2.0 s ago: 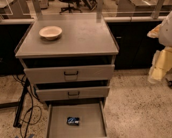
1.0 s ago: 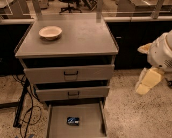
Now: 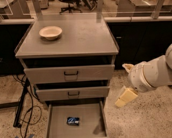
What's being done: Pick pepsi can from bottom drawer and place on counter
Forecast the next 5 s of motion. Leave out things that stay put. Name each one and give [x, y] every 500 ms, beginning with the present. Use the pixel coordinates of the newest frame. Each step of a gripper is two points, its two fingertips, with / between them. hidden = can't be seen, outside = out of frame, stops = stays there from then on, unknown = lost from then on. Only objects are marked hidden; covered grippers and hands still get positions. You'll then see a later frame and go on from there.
robot gripper: [123, 65]/[116, 106] [114, 73]/[108, 112] [108, 81]/[100, 118] [104, 87]/[97, 120] [101, 92]/[94, 123] [98, 97]/[91, 126] [95, 102]/[88, 129] [93, 101]/[87, 128] [92, 101]/[85, 127] [90, 102]/[84, 127] [88, 106]/[81, 130]

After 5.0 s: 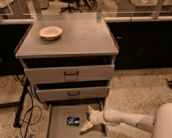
robot gripper: [88, 106]/[81, 130] [87, 109]/[80, 132] [86, 110]/[79, 132] [84, 111]/[77, 132] [81, 111]/[74, 132] [79, 112]/[73, 132] [78, 114]/[72, 131] [76, 116]/[72, 127] [75, 117]/[72, 126] [75, 117]/[72, 126] [77, 116]/[74, 125]

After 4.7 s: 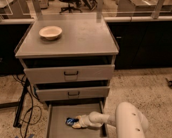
blue pepsi can: [72, 122] [74, 120] [77, 117] [81, 115] [84, 112] [85, 106] [86, 99] [87, 96] [85, 84] [83, 72] [83, 66]
robot gripper: [75, 118]/[72, 126] [78, 115]/[74, 124] [81, 112]/[77, 122] [84, 110]/[80, 120] [87, 107]/[84, 118] [88, 100]/[85, 112] [89, 93]/[86, 106] [90, 89]/[87, 103] [88, 77]/[86, 91] [86, 65]/[85, 79] [85, 59]/[84, 74]

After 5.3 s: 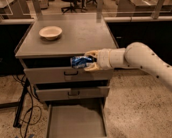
blue pepsi can: [82, 62] [79, 50] [74, 42] [75, 27] [78, 20] [78, 22] [79, 25] [78, 25] [77, 27] [80, 32] [83, 37]
robot gripper: [84, 55]/[84, 69] [80, 42]/[81, 56] [76, 33]/[77, 47] [78, 20]/[77, 33] [81, 13]/[79, 26] [82, 16]/[80, 28] [84, 18]/[80, 30] [82, 18]/[78, 30] [82, 20]/[78, 32] [84, 26]/[81, 37] [87, 30]/[84, 42]

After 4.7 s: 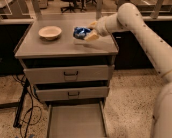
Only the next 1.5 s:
blue pepsi can: [83, 34] [83, 39] stops
robot gripper: [87, 27]/[84, 39] [87, 31]/[84, 44] stops

